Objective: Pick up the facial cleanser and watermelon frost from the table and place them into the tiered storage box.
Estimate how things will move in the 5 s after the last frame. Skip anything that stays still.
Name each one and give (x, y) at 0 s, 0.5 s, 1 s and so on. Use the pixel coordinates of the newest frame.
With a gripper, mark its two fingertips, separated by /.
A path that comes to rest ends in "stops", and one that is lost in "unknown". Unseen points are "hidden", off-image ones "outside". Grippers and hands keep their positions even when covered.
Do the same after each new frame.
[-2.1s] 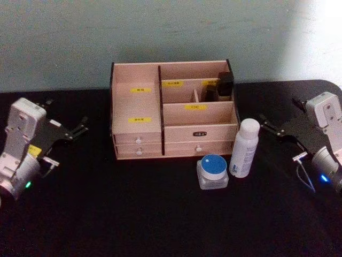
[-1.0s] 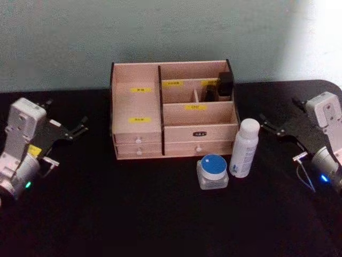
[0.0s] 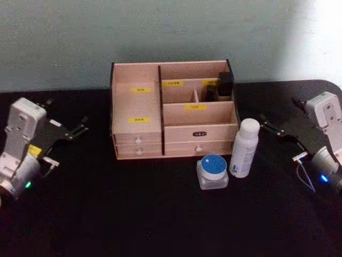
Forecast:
robot's right gripper: (263, 115)/(294, 98) (263, 115)/(294, 98) (264, 118)/(295, 100) (269, 129)/(300, 111) (270, 144)/(302, 125) (262, 164)/(291, 143) (246, 157)/(274, 138) (238, 157)/(265, 138) (233, 152)/(260, 135) (230, 144)/(256, 127) (230, 143)/(256, 127)

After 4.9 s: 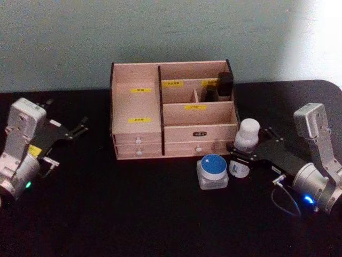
white spray bottle: (244, 148) (245, 148) (246, 148) (246, 139) (242, 113) (227, 90) (212, 73) (199, 65) (193, 65) (188, 69) (184, 78)
robot's right gripper: (230, 143)/(256, 127) (233, 141)/(252, 129) (235, 140)/(251, 130) (234, 134)/(251, 123) (231, 107)/(248, 94) (215, 81)/(232, 69) (201, 66)/(216, 56) (187, 58)/(203, 47) (182, 57)/(197, 47) (176, 61)/(191, 50) (173, 70)/(187, 60)

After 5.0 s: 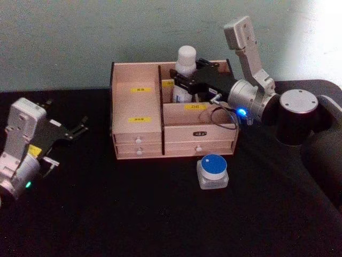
white spray bottle: (184, 78) (184, 84) (183, 86) (181, 88) stops
robot's right gripper: (173, 70)/(187, 60) (173, 77)/(187, 67) (173, 78)/(187, 68) (169, 81)/(192, 65) (170, 80)/(194, 63) (186, 94)/(209, 75) (197, 137)/(219, 114) (209, 164)/(229, 141) (211, 177)/(231, 154) (211, 180)/(231, 158) (205, 176)/(225, 154)

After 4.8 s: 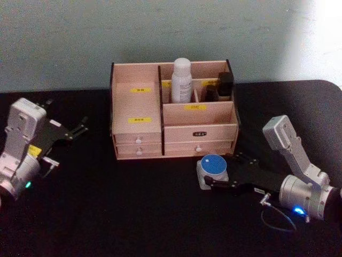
clear jar with blue lid: (213, 172) (213, 172) (213, 172) (213, 172) (213, 172) (209, 164) (200, 146) (190, 128) (176, 113) (154, 101) (141, 94)
robot's right gripper: (208, 178)/(228, 156) (204, 174)/(224, 152) (202, 173)/(222, 152) (202, 175)/(222, 153) (204, 171)/(219, 155) (204, 171)/(219, 155) (201, 161)/(215, 144) (188, 135)/(202, 117) (165, 109)/(179, 91) (140, 92)/(155, 75) (130, 93)/(144, 78)

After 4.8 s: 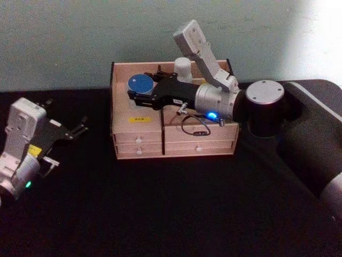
clear jar with blue lid: (142, 93) (140, 96) (139, 99) stops
robot's right gripper: (132, 91)/(146, 75) (129, 95)/(143, 80) (128, 97)/(142, 82) (126, 99)/(145, 79) (126, 100)/(146, 79) (132, 79)/(153, 58) (167, 51)/(193, 32) (233, 60)/(264, 48) (256, 96)/(286, 88) (252, 118)/(281, 110) (252, 119)/(281, 111)

